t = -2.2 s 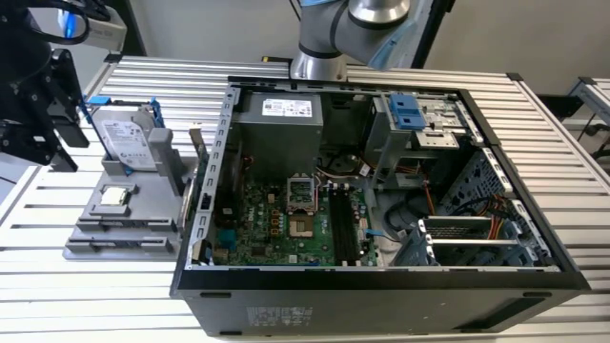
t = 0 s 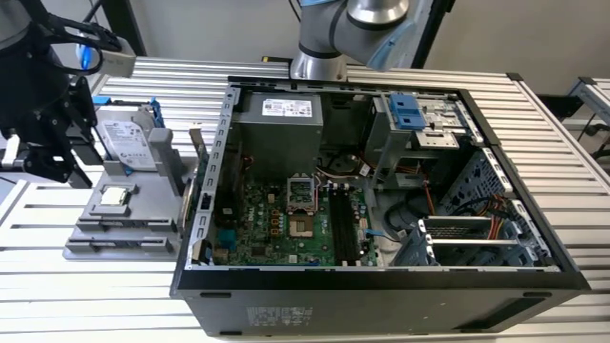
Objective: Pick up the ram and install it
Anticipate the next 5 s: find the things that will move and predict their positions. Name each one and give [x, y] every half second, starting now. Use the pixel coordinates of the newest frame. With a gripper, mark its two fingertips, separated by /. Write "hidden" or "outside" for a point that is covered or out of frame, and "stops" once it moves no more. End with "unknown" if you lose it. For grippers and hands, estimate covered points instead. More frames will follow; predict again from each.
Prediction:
gripper: [96, 140]/[68, 197] [99, 145]/[72, 201] [102, 149]/[77, 205] [103, 152]/[79, 208] [104, 157]/[80, 212] [100, 160]/[76, 215] [101, 164]/[77, 219] [103, 168]/[78, 223] [106, 172]/[82, 227] [108, 177]/[84, 231] [111, 181]/[88, 235]

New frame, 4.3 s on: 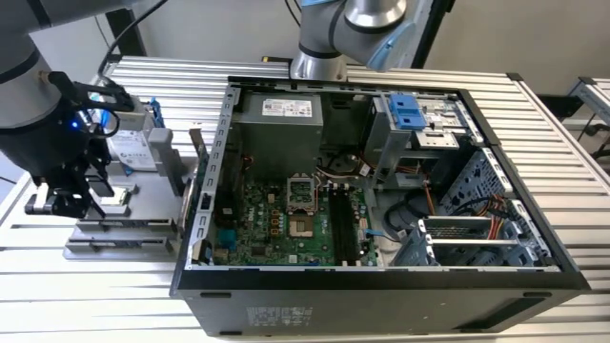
gripper: [107, 175]/[84, 229] [110, 179]/[87, 233] [112, 185]/[89, 240] [113, 191]/[89, 246] [113, 193]/[90, 248] [115, 195]/[92, 249] [117, 198]/[94, 253] [119, 202]/[97, 256] [120, 206]/[100, 259] [121, 209]/[102, 263] [122, 213]/[102, 265]

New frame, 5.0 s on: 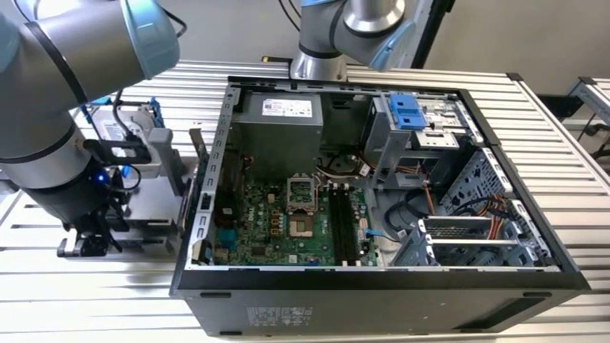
RAM stick: [118, 243] [118, 243] [118, 243] [118, 243] [118, 243] [118, 243] [118, 243] [108, 232] [103, 227] [98, 221] [92, 213]
gripper: [122, 213]/[102, 265] [122, 215]/[102, 268] [122, 215]/[102, 268] [116, 244]/[116, 244] [116, 244]/[116, 244] [116, 244]/[116, 244] [116, 244]/[116, 244] [108, 233]/[108, 233] [104, 228]/[104, 228] [100, 222]/[100, 222] [93, 213]/[93, 213]

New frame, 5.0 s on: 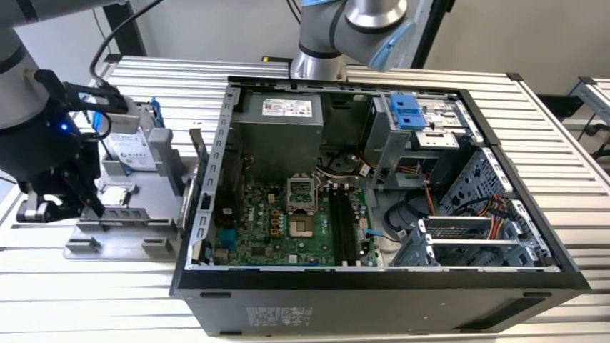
RAM stick: [92, 213] [85, 202] [77, 191] [69, 180] [60, 167] [51, 154] [42, 142] [48, 140] [66, 139] [86, 139] [111, 139]
gripper: [93, 213]/[93, 213] [86, 203]/[86, 203] [78, 192]/[78, 192] [69, 181]/[69, 181] [59, 167]/[59, 167] [49, 153]/[49, 153] [37, 138]/[37, 138] [42, 137]/[42, 137] [66, 137]/[66, 137] [90, 138]/[90, 138] [114, 138]/[114, 138]

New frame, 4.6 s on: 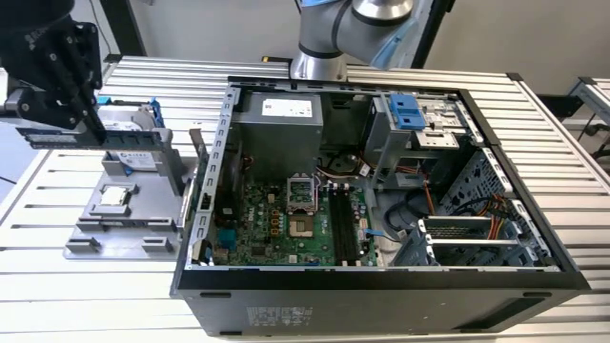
RAM stick: [91, 139] [116, 139] [139, 139] [160, 140] [183, 140] [206, 140] [228, 140] [251, 140] [273, 140] [295, 140] [316, 140]
gripper: [95, 138]/[95, 138] [118, 138]/[118, 138] [142, 139]/[142, 139] [165, 139]/[165, 139] [187, 139]/[187, 139] [210, 139]/[210, 139] [232, 140]/[232, 140] [253, 140]/[253, 140] [275, 140]/[275, 140] [296, 140]/[296, 140] [317, 141]/[317, 141]

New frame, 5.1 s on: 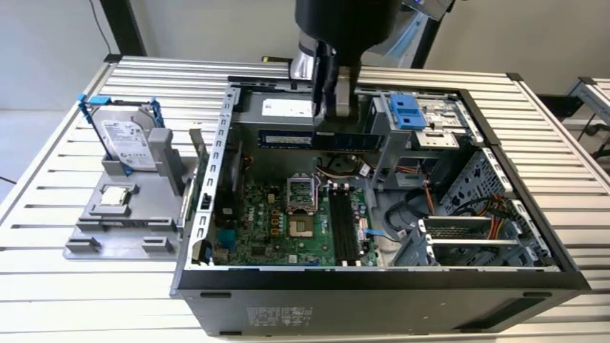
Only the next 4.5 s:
RAM stick: [320, 140] [341, 141] [362, 141] [382, 141] [397, 141] [397, 134] [395, 126] [391, 115] [388, 108] [387, 105]
gripper: [321, 141]/[321, 141] [341, 141]/[341, 141] [361, 141]/[361, 141] [381, 142]/[381, 142] [400, 142]/[400, 142] [398, 137]/[398, 137] [394, 126]/[394, 126] [390, 115]/[390, 115] [386, 107]/[386, 107] [386, 105]/[386, 105]

